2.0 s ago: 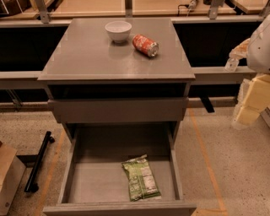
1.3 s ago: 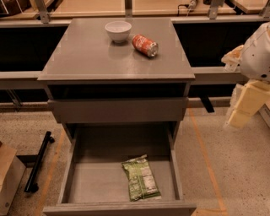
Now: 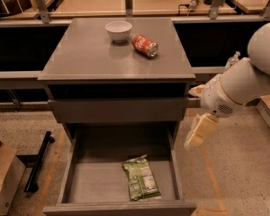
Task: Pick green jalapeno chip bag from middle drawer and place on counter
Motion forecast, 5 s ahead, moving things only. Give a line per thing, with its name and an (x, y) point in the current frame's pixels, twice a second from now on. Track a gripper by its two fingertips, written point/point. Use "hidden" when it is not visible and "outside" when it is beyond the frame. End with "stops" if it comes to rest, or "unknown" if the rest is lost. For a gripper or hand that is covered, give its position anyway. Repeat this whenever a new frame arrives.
robot gripper with yellow fingers: (188, 147)/(189, 92) (177, 156)/(180, 105) (168, 160)/(173, 112) (162, 163)/(168, 118) (157, 166)/(164, 124) (152, 172)/(160, 133) (149, 178)/(157, 140) (143, 179)/(153, 144) (140, 179)/(151, 145) (137, 180)/(149, 147) (135, 181)/(147, 152)

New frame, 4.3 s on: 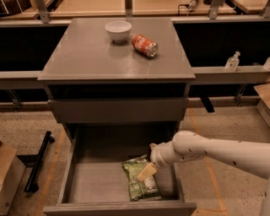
green jalapeno chip bag: (141, 178) (141, 178) (141, 179) (139, 180) (134, 184) (131, 179) (129, 168) (131, 151) (141, 122) (148, 101) (151, 93)
robot gripper with yellow fingers: (138, 179)/(150, 146) (135, 181)/(148, 150) (133, 182)/(145, 155) (132, 181)/(142, 161) (134, 175)/(137, 171) (133, 168)/(136, 164) (132, 157)/(134, 153) (135, 140)/(136, 135) (146, 108)/(146, 102) (153, 85)/(153, 78) (157, 78)/(157, 72)

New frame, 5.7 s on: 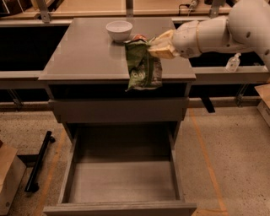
green jalapeno chip bag: (144, 65) (137, 51) (130, 47) (121, 54) (111, 55) (109, 57) stops
robot gripper with yellow fingers: (148, 50)/(149, 44) (139, 36)/(140, 30) (130, 32)/(132, 27) (114, 45)/(115, 39) (103, 49)/(104, 41) (103, 54)/(110, 28) (104, 57)/(113, 22) stops

